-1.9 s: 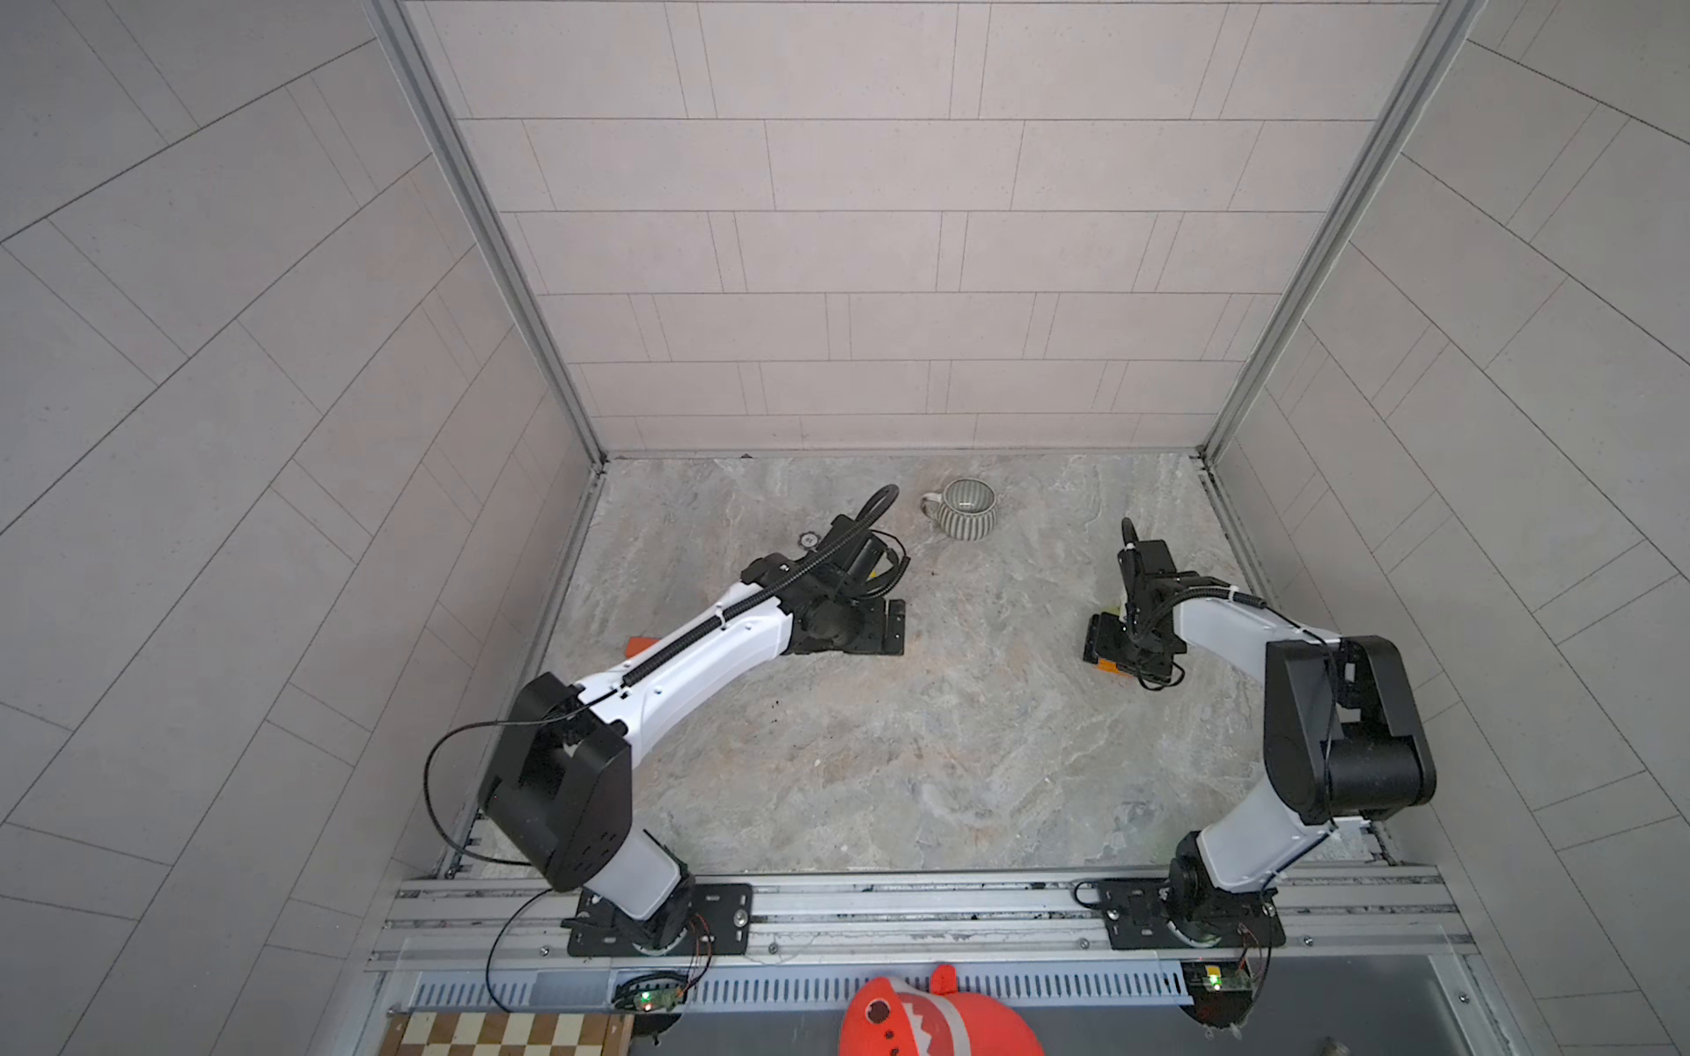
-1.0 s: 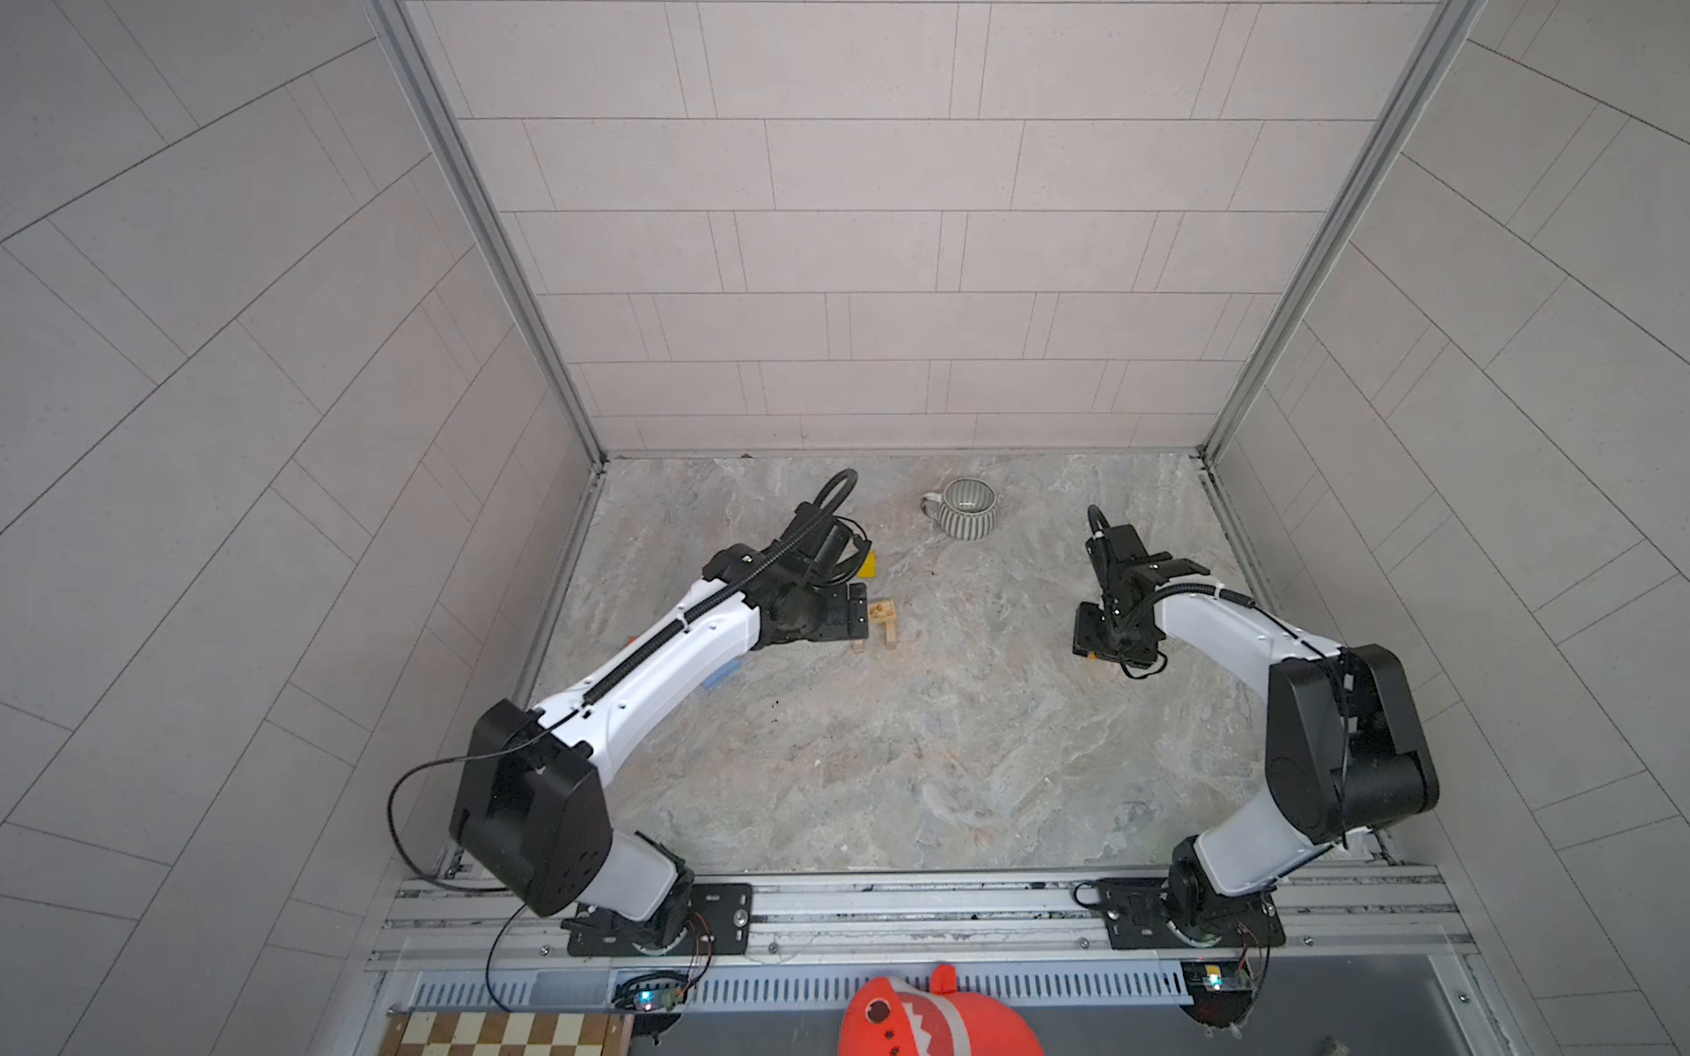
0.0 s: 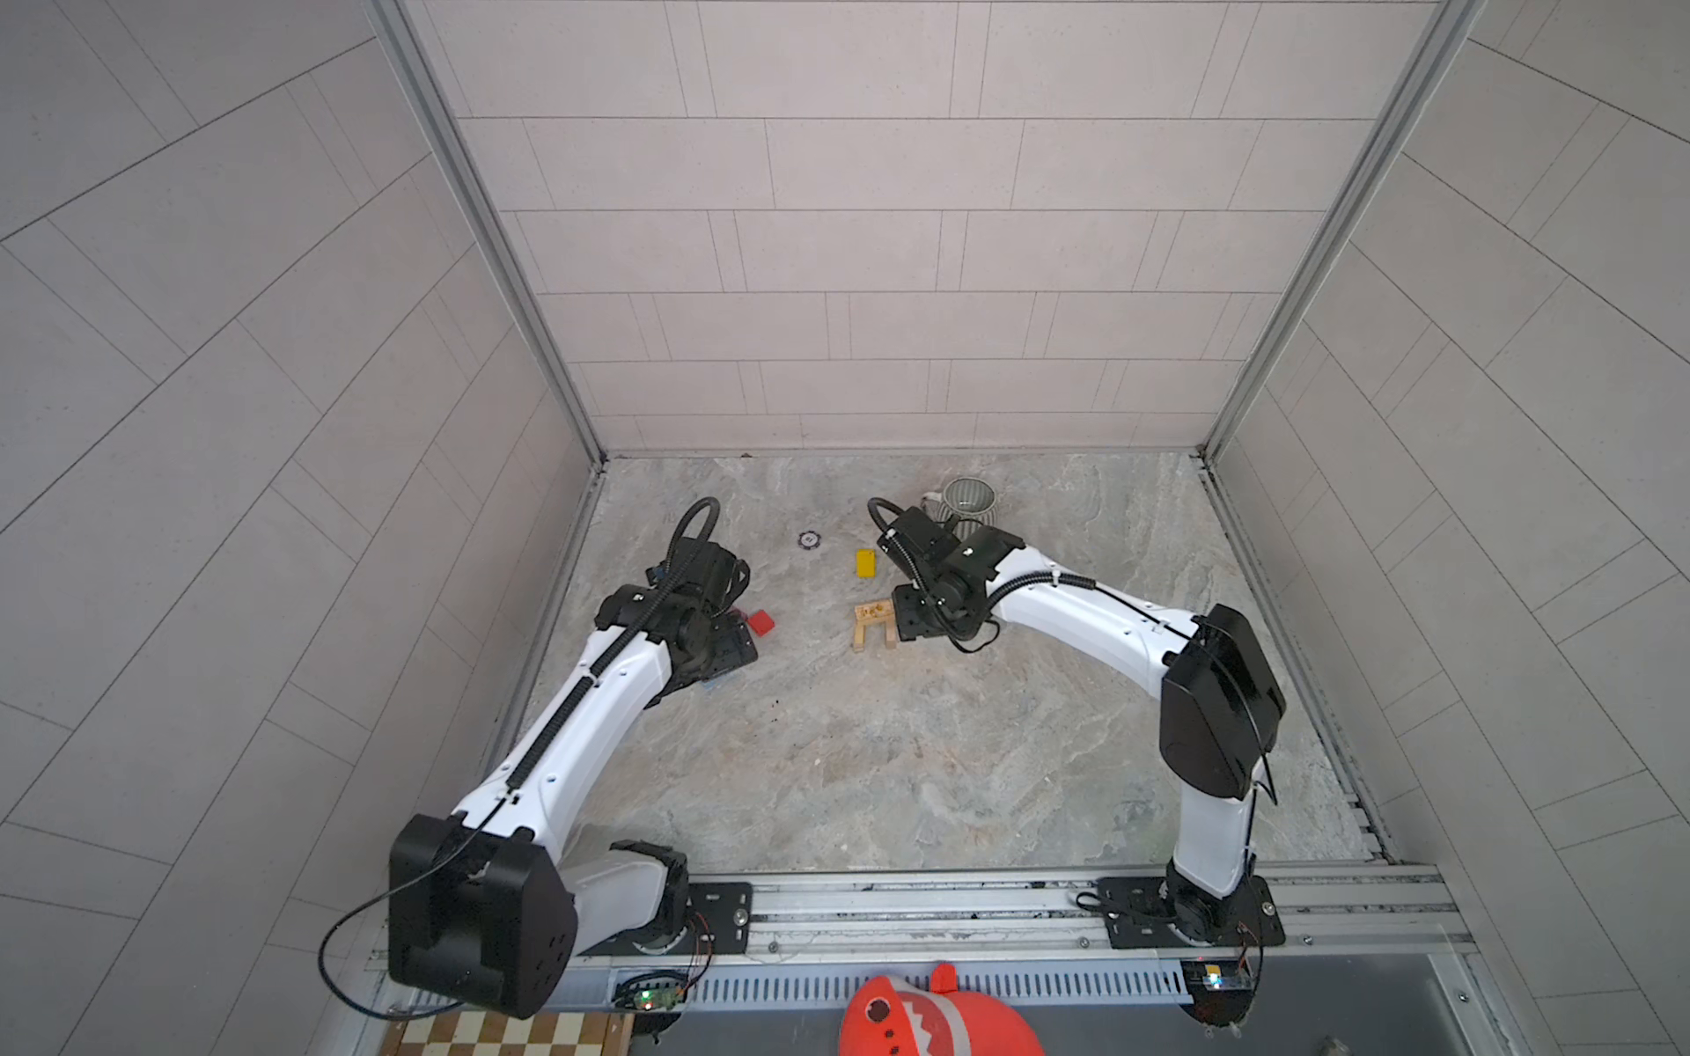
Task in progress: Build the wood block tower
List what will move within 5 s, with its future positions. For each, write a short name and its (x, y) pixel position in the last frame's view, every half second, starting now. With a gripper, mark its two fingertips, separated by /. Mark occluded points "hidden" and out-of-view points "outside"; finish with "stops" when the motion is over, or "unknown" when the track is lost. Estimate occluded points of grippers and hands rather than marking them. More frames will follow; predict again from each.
right gripper: (903, 634)/(940, 631) (874, 642)/(913, 637) (859, 644)/(899, 639) stops

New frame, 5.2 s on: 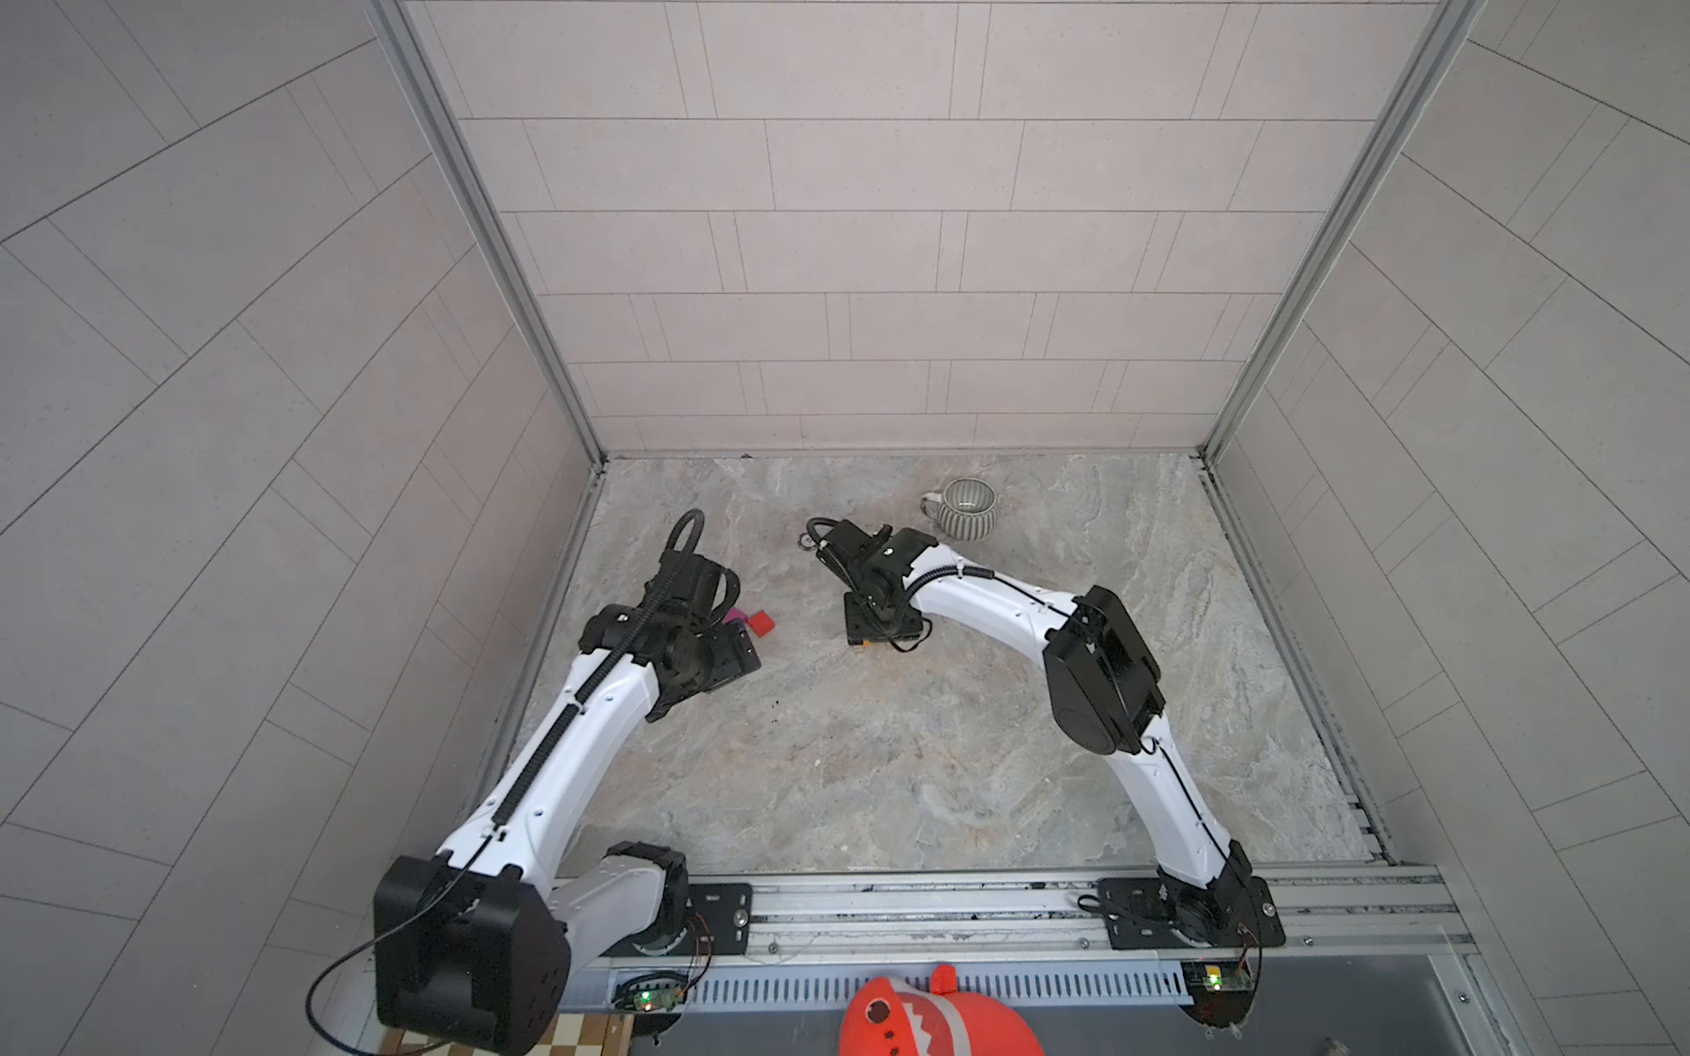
left gripper: (758, 665)/(742, 626) (758, 665)/(743, 626) (758, 665)/(744, 626) (757, 665)/(745, 626) (698, 670)/(735, 637) (663, 661)/(729, 635) (669, 657)/(730, 633) (669, 677)/(731, 652) (665, 687)/(733, 663) (671, 672)/(740, 656) (681, 666)/(746, 658)
right gripper: (853, 639)/(895, 634) (854, 637)/(897, 632) (855, 635)/(899, 630) (875, 640)/(896, 616) (935, 664)/(938, 635) (967, 668)/(975, 652) stops

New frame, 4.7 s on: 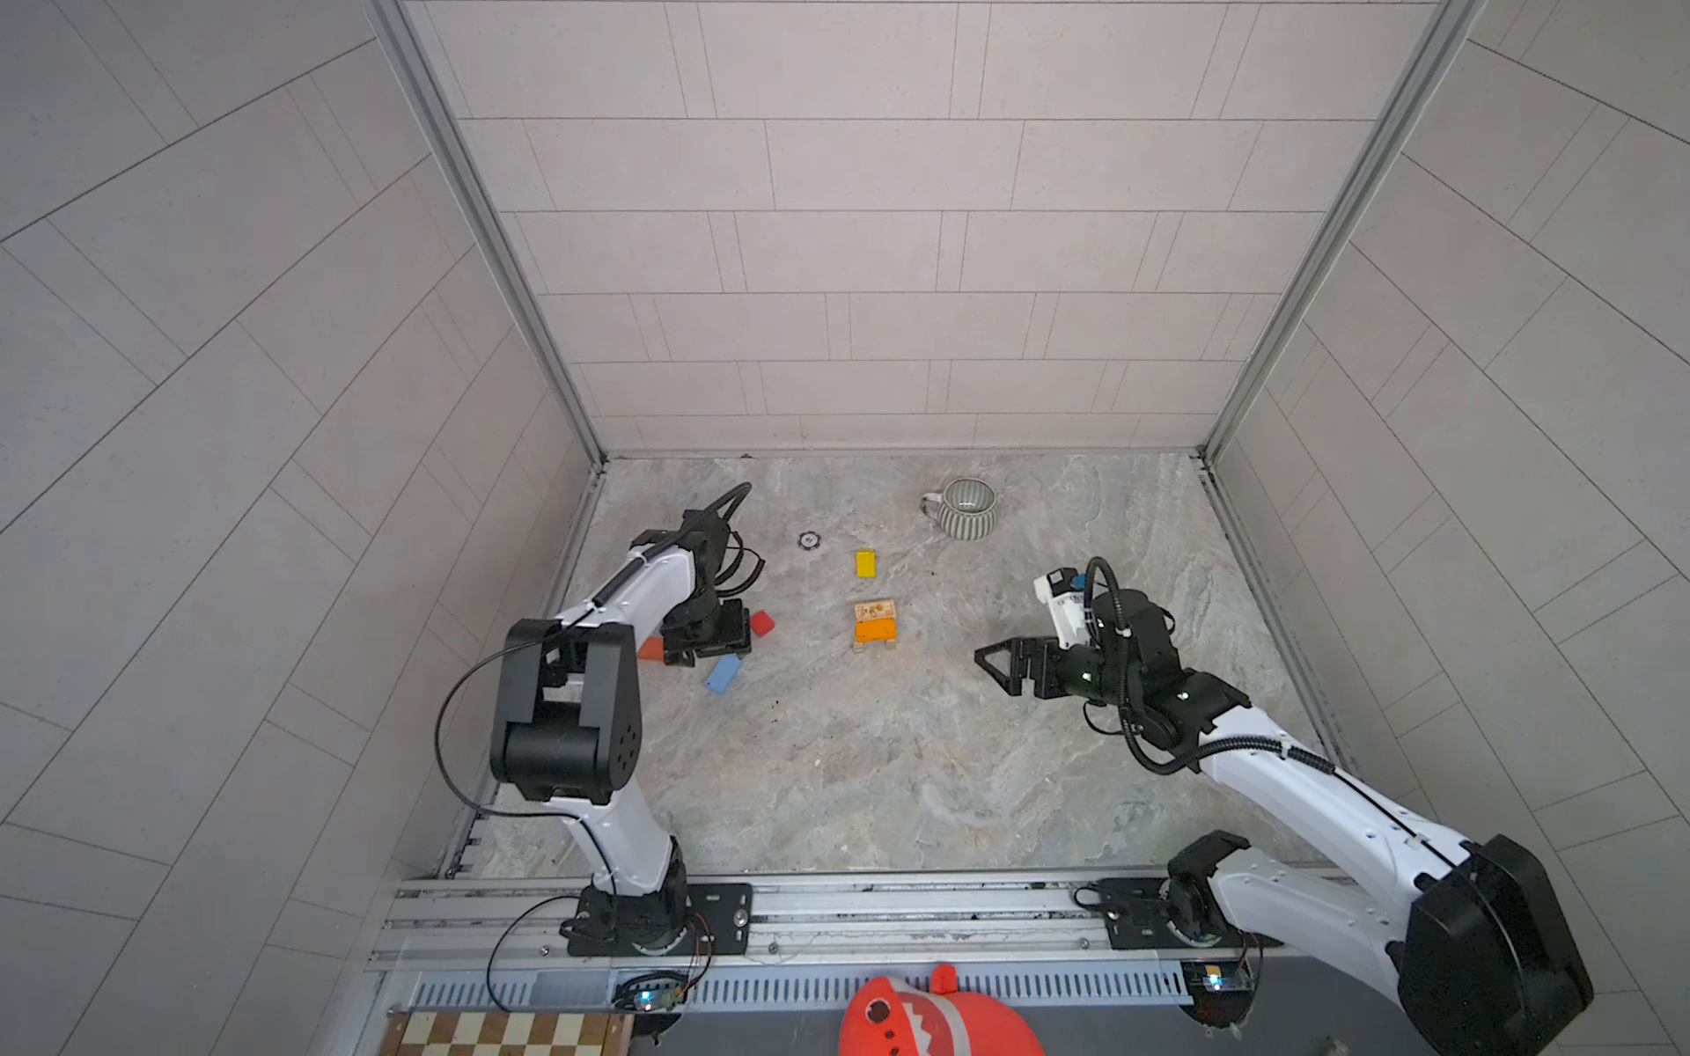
light blue block: (721, 673) (721, 673) (721, 671) (736, 652) (765, 615) (817, 604) (858, 607) (865, 615) stops
left gripper: (676, 663)/(745, 652) (684, 668)/(746, 662) (698, 671)/(740, 670) (717, 652)/(752, 649) (746, 617)/(781, 612) (799, 605)/(833, 601) (840, 607)/(874, 605) (848, 615)/(881, 613) stops

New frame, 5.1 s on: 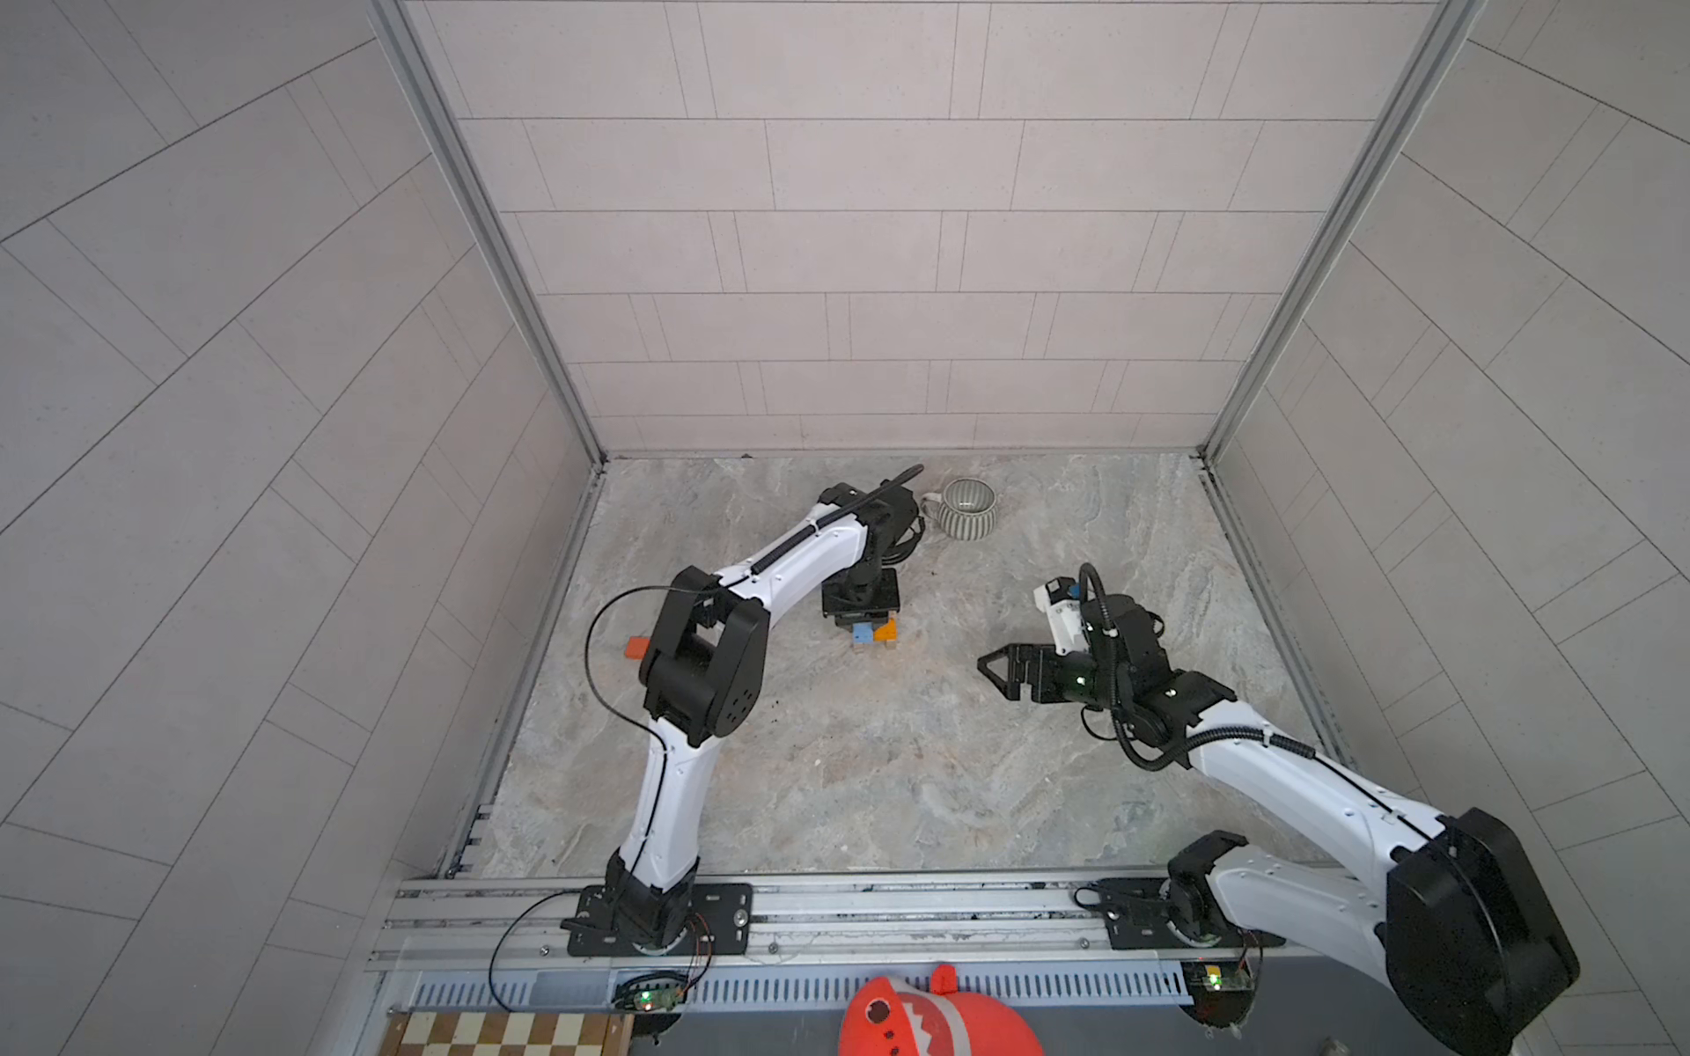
long red-orange block: (647, 649) (647, 649) (647, 649) hidden (647, 649) (647, 649) (647, 649) (650, 647) (652, 647) (663, 644) (701, 618)
left gripper: (845, 623)/(877, 620) (838, 619)/(888, 615) (820, 609)/(903, 602) (751, 599)/(843, 581) (650, 650)/(729, 609) (612, 658)/(679, 617) (611, 645)/(674, 611) (621, 649)/(663, 618) (634, 655)/(660, 631) (647, 649)/(673, 628) (683, 626)/(715, 608)

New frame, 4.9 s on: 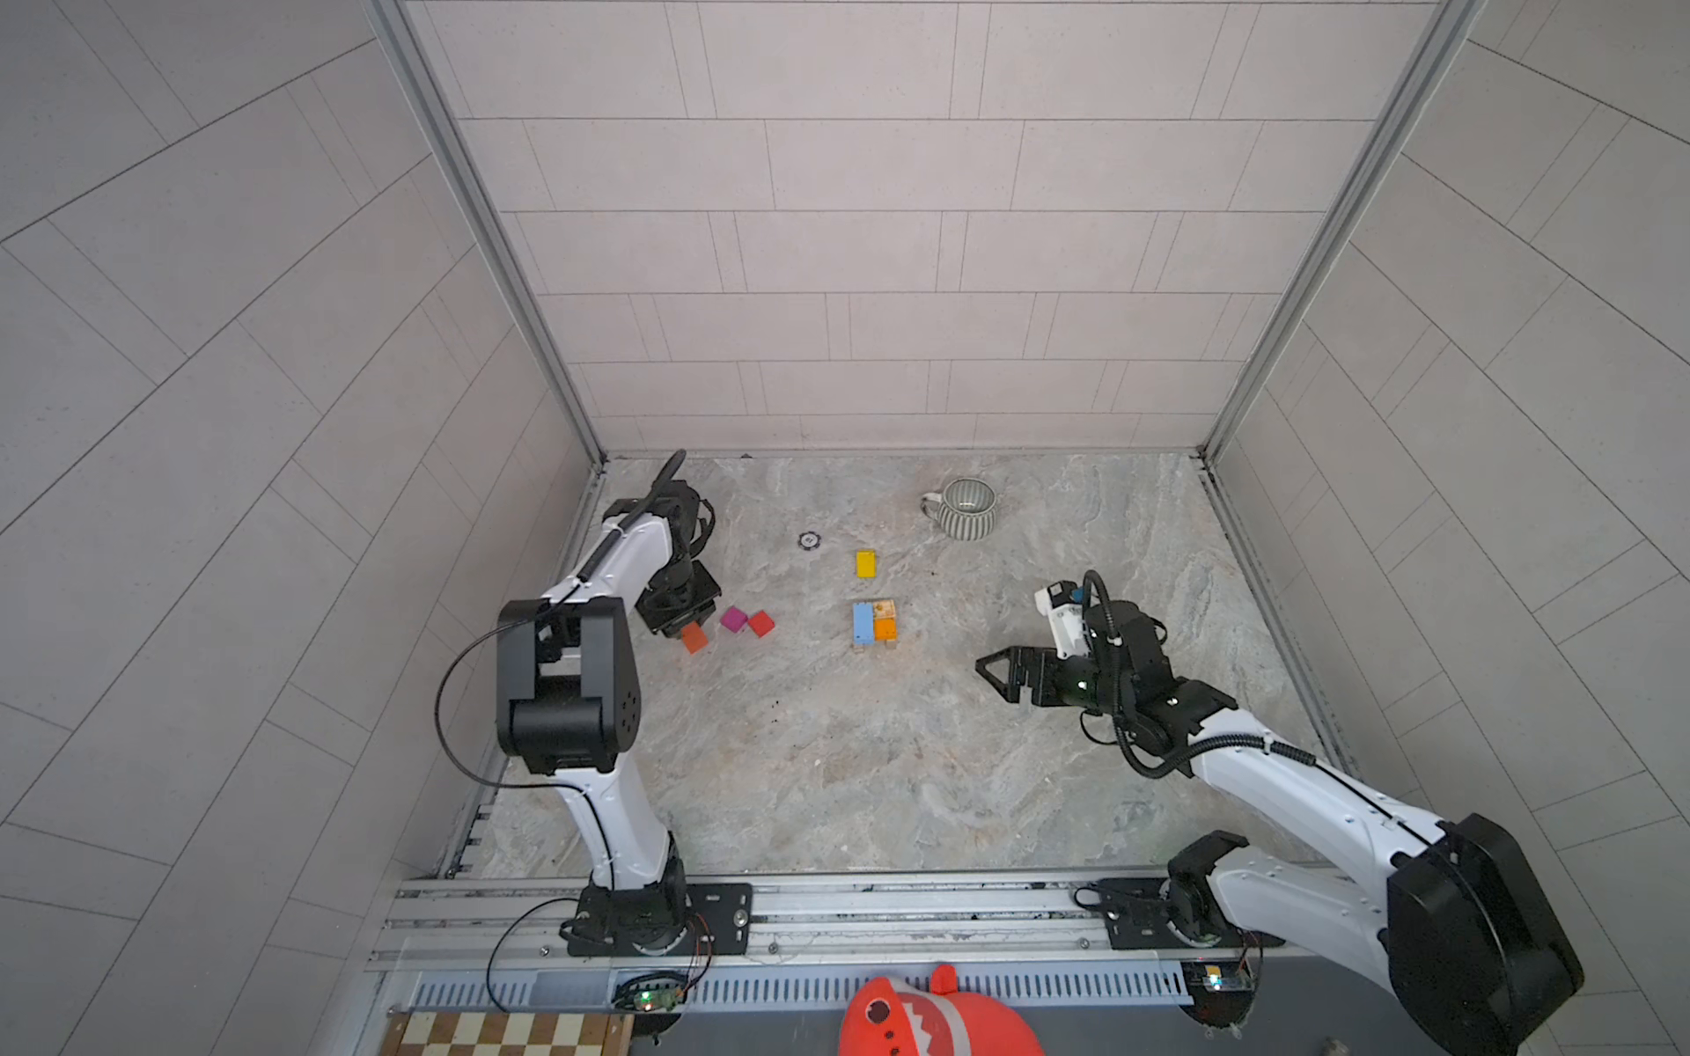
long red-orange block: (689, 628) (750, 578) (803, 578) (858, 581) (885, 591) (898, 599) (898, 600) (898, 601) (895, 605) stops
left gripper: (671, 636)/(702, 618) (731, 583)/(766, 568) (784, 581)/(819, 573) (840, 578)/(874, 573) (866, 589)/(900, 586) (882, 597)/(914, 594) (882, 598)/(914, 596) (882, 599)/(914, 598) (879, 602)/(911, 599) stops

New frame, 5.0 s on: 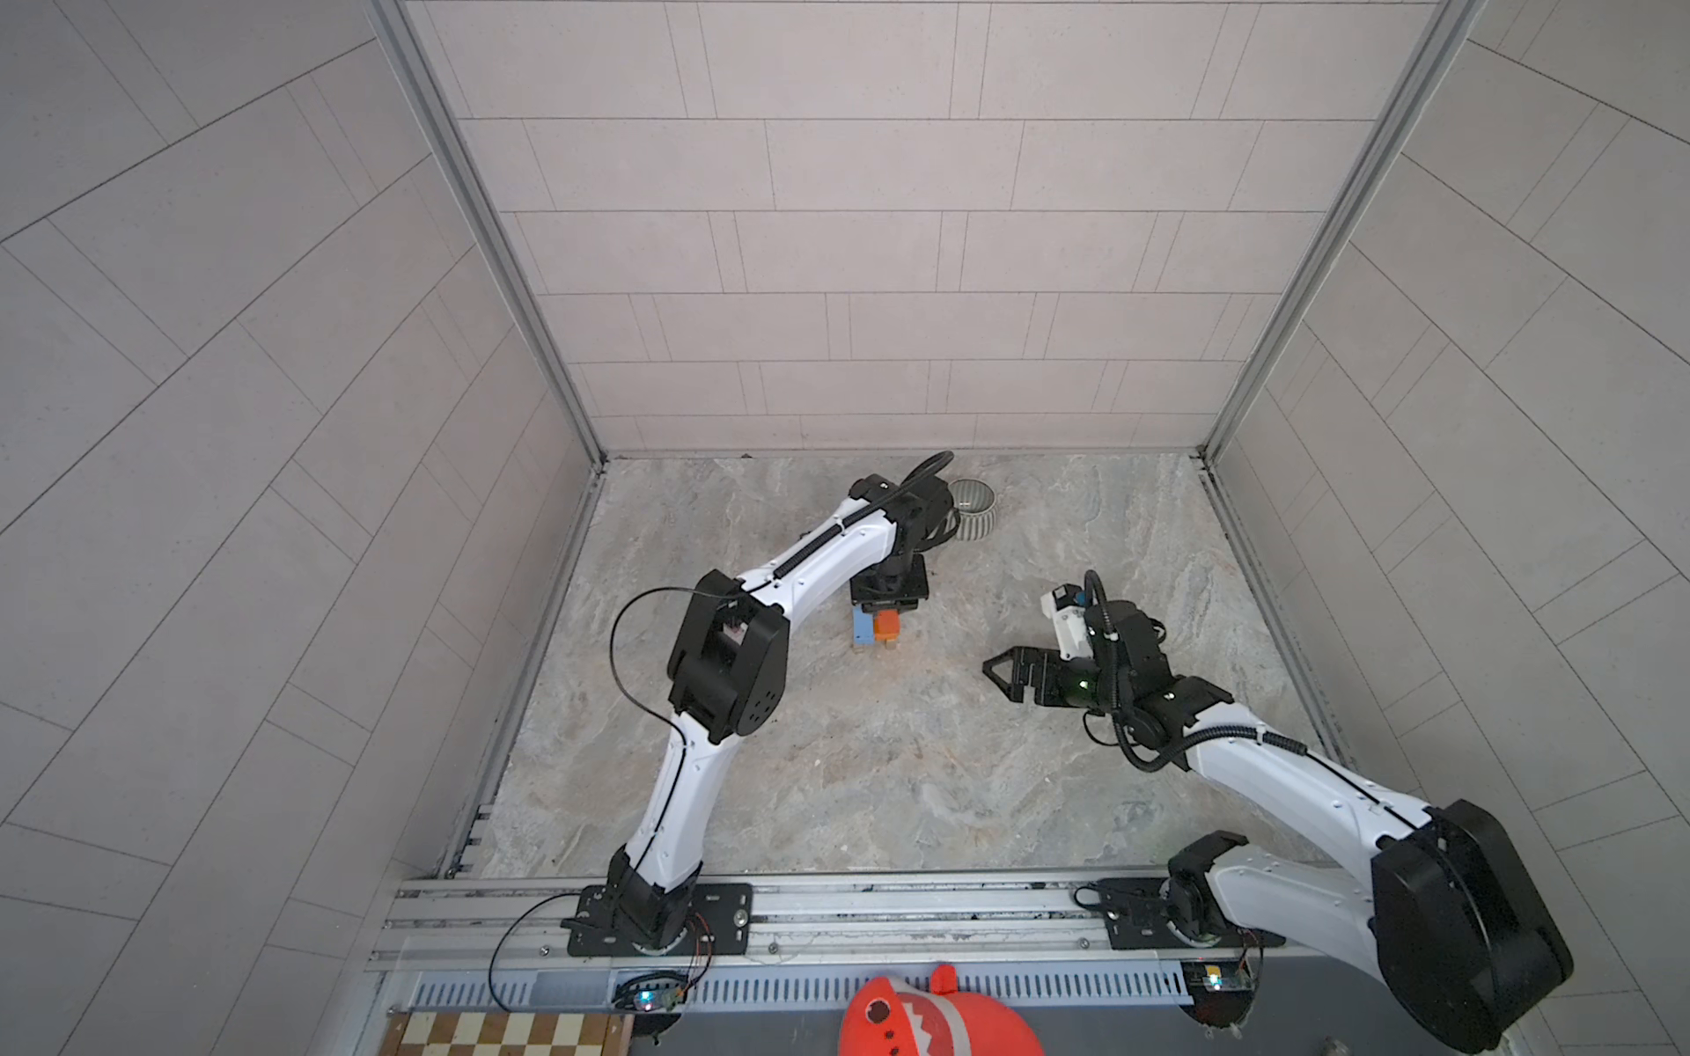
left gripper: (871, 610)/(903, 607) (866, 607)/(900, 605) (866, 607)/(900, 605) (864, 607)/(902, 605) (862, 607)/(904, 605) (866, 606)/(904, 597) (878, 603)/(900, 579) (890, 600)/(897, 562) (852, 651)/(856, 600) (810, 710)/(813, 655) (805, 719)/(807, 663)
right gripper: (982, 671)/(988, 660) (980, 671)/(985, 660) (980, 671)/(985, 660) (980, 671)/(985, 660) (980, 671)/(985, 660) (987, 668)/(992, 657) (1005, 660)/(1011, 649) (1023, 652)/(1030, 642) (1075, 665)/(1081, 645) (1099, 637)/(1109, 605) (1088, 628)/(1126, 628)

